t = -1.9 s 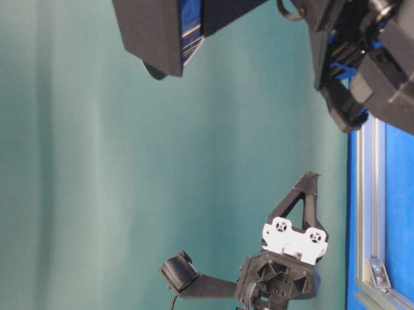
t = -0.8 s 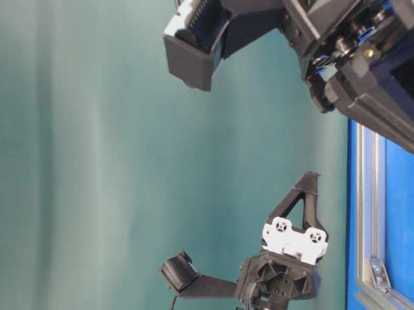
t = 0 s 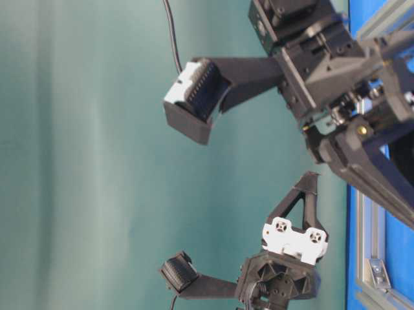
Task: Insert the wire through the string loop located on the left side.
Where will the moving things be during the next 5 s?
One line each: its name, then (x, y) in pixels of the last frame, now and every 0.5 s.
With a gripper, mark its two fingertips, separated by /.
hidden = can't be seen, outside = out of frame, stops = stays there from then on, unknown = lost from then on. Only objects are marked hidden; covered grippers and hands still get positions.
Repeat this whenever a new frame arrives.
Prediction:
left gripper: (319, 174)/(316, 173) (318, 174)/(315, 173) (318, 174)/(315, 173) (318, 174)/(315, 173) (318, 174)/(315, 173) (318, 174)/(315, 173) (318, 174)/(315, 173) (318, 174)/(315, 173) (318, 185)/(315, 184) (318, 202)/(315, 201) outside

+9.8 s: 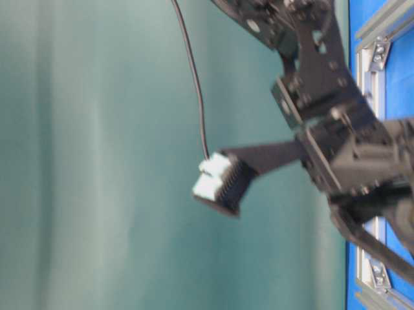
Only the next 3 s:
right gripper: outside (408, 226)/(413, 226) (406, 228)/(413, 228) (403, 229)/(413, 229) (403, 229)/(413, 229) (365, 235)/(394, 237) (310, 241)/(342, 245)

